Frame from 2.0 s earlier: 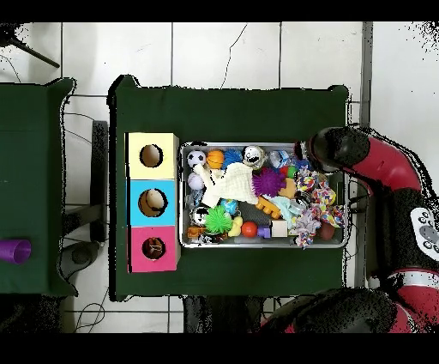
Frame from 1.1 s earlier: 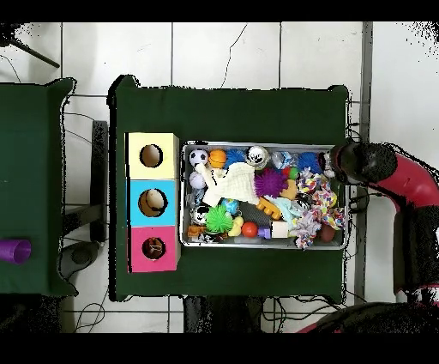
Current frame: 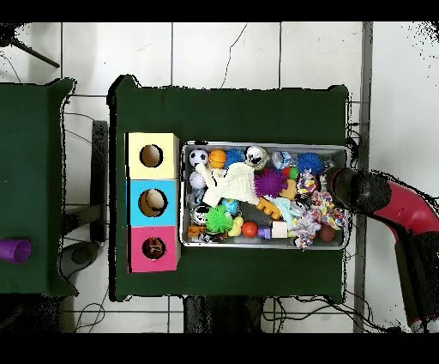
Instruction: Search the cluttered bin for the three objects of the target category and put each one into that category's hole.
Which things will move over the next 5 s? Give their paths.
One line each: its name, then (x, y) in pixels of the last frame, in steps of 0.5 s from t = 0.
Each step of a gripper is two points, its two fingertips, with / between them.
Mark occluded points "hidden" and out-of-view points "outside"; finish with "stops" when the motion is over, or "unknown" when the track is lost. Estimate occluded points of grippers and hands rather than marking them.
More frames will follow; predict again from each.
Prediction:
multicolored dotted cloth: (316, 210) (313, 212) (309, 211) (308, 211) (307, 211) (307, 211) (308, 212) (310, 211) (312, 209) stops
light blue cloth: (285, 209) (285, 209) (284, 209) (284, 209) (284, 209) (283, 209) (282, 209) (280, 207) (279, 204) (277, 204) hidden
gripper: (324, 175)/(324, 175) (328, 181)/(328, 181) (325, 189)/(325, 189) (324, 189)/(324, 189) (321, 190)/(321, 190) (319, 197)/(319, 197) (309, 212)/(309, 212) (301, 218)/(301, 218) (294, 212)/(294, 212) (272, 206)/(272, 206) (264, 210)/(264, 210)

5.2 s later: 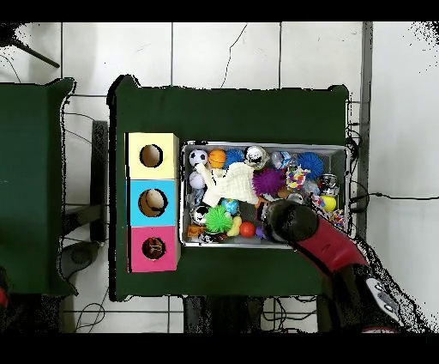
gripper: (287, 211)/(287, 211) (302, 208)/(302, 208) (302, 208)/(302, 208) (302, 206)/(302, 206) (301, 204)/(301, 204) (301, 199)/(301, 199) (301, 197)/(301, 197) (302, 198)/(302, 198) (303, 200)/(303, 200) (298, 210)/(298, 210) (301, 215)/(301, 215)

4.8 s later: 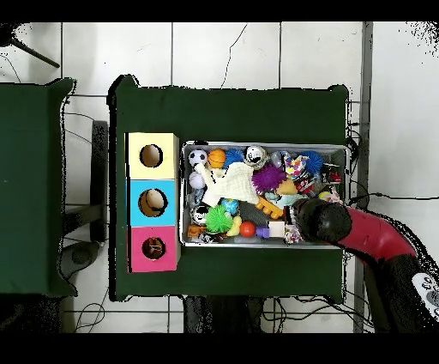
gripper: (298, 208)/(298, 208) (299, 216)/(299, 216) (314, 208)/(314, 208) (318, 210)/(318, 210) (332, 219)/(332, 219) (329, 228)/(329, 228) (316, 231)/(316, 231) (291, 237)/(291, 237) (273, 243)/(273, 243) (264, 249)/(264, 249) (263, 245)/(263, 245)

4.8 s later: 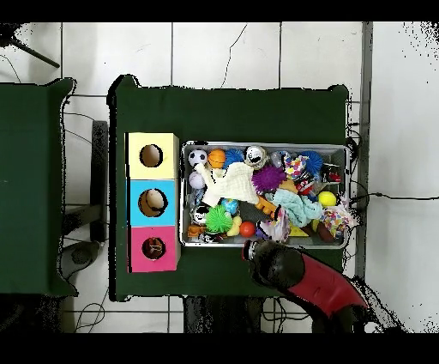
multicolored dotted cloth: (307, 207) (305, 205) (304, 203) (303, 201) (302, 200) (302, 199) (304, 200) (303, 200) (301, 201) (296, 202) (288, 204)
gripper: (261, 248)/(261, 248) (281, 234)/(281, 234) (303, 218)/(303, 218) (305, 203)/(305, 203) (307, 191)/(307, 191) (328, 186)/(328, 186) (351, 196)/(351, 196) (356, 211)/(356, 211) (350, 224)/(350, 224) (339, 230)/(339, 230) (318, 234)/(318, 234)

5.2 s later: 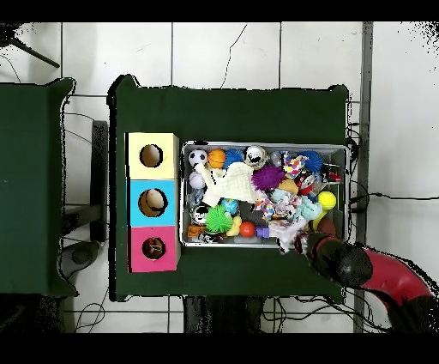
multicolored dotted cloth: (285, 205) (284, 203) (285, 202) (288, 198) (289, 198) (287, 196) (282, 192) (276, 184) (282, 184) (286, 183) (286, 183)
gripper: (303, 234)/(303, 234) (269, 234)/(269, 234) (280, 229)/(280, 229) (302, 220)/(302, 220) (308, 213)/(308, 213) (307, 207)/(307, 207) (290, 178)/(290, 178) (272, 156)/(272, 156) (288, 170)/(288, 170) (310, 184)/(310, 184) (317, 198)/(317, 198)

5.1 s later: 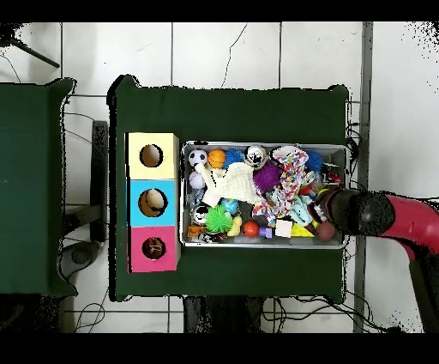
gripper: (319, 201)/(319, 201) (333, 223)/(333, 223) (340, 228)/(340, 228) (342, 231)/(342, 231) (341, 232)/(341, 232) (337, 235)/(337, 235) (334, 237)/(334, 237) (322, 238)/(334, 233) (321, 237)/(332, 231) (313, 237)/(324, 231) (305, 234)/(316, 228)

